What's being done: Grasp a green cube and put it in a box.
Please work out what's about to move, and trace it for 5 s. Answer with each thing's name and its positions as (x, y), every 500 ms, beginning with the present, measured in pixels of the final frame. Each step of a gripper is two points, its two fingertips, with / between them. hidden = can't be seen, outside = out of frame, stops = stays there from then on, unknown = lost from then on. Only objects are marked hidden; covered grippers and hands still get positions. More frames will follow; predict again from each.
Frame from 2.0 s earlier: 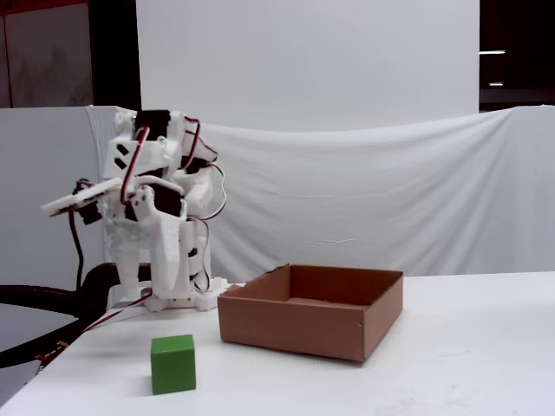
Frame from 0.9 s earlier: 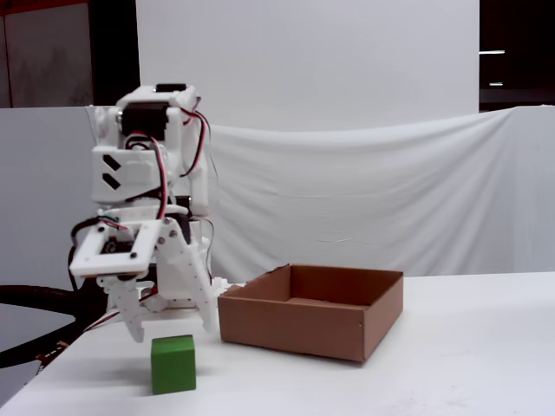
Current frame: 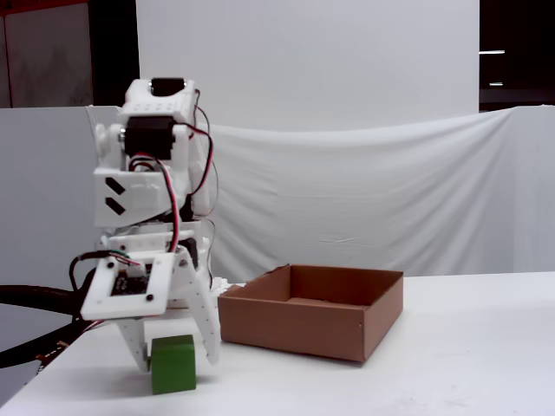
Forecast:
green cube: (173, 364) (169, 365) (182, 332) (218, 276) (264, 275) (297, 319) stops
white robot gripper: (146, 371)/(214, 363) (148, 375)/(199, 370) (161, 342)/(211, 336) (197, 287)/(242, 279) (241, 267)/(279, 256) (268, 275)/(299, 267) (265, 283)/(296, 276) (262, 283)/(293, 276) (260, 283)/(292, 276) (255, 283)/(288, 276) (237, 284)/(274, 277)

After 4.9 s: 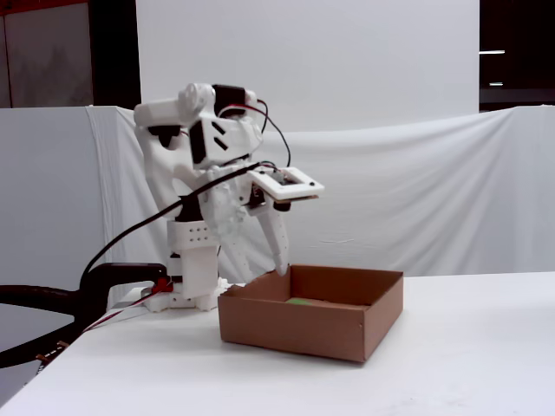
white robot gripper: (247, 283)/(283, 276) (194, 288)/(238, 281) (142, 310)/(179, 304) (134, 320)/(170, 316) stops

